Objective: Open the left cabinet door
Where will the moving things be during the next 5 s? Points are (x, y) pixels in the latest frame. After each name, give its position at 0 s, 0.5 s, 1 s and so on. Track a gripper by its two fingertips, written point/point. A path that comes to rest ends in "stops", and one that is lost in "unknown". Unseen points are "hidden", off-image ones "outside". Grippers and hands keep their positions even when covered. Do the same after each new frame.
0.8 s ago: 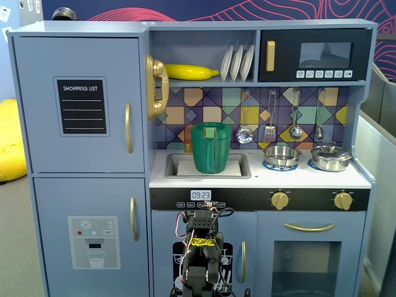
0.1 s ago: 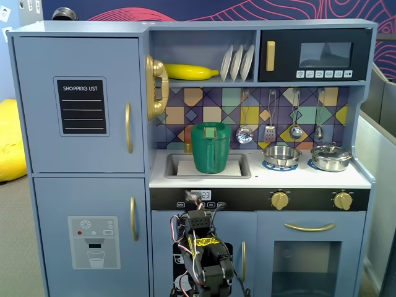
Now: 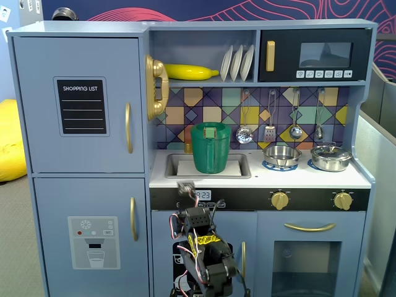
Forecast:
blue cabinet door with shopping list and gold handle: (82, 106) (82, 106) (82, 106) (82, 106) (77, 111) (76, 111) (70, 113) (59, 117) (51, 120) stops
gripper: (186, 235)/(186, 235) (163, 163)/(160, 164) (144, 138)/(136, 141) (126, 132)/(118, 135) (112, 138)/(106, 142) (145, 140)/(142, 142) (139, 137)/(138, 137) (93, 154)/(93, 154) (107, 163)/(107, 164) (186, 209)/(186, 209) (208, 259)/(208, 259)

